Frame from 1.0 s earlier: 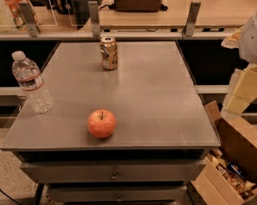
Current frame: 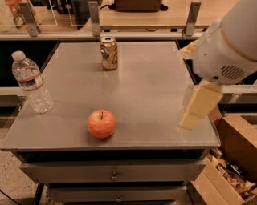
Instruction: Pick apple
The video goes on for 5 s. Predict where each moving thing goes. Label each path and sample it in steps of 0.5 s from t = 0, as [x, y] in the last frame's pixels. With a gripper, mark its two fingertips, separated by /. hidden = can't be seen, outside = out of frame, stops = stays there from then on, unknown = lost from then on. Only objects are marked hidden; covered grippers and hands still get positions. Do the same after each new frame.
red apple: [102, 124] [102, 124] [102, 124] [102, 124] [102, 124] [102, 124] [102, 124] [101, 123] [101, 122] [103, 120] [109, 108]
robot gripper: [178, 54]/[183, 131] [157, 60]/[160, 134] [137, 65]/[137, 137] [116, 71]/[116, 139] [96, 76]/[99, 141] [88, 86]/[95, 150] [89, 90]/[97, 152] [89, 96]/[97, 150] [86, 108]/[91, 141] [88, 109]/[92, 137] [94, 97]/[98, 124]

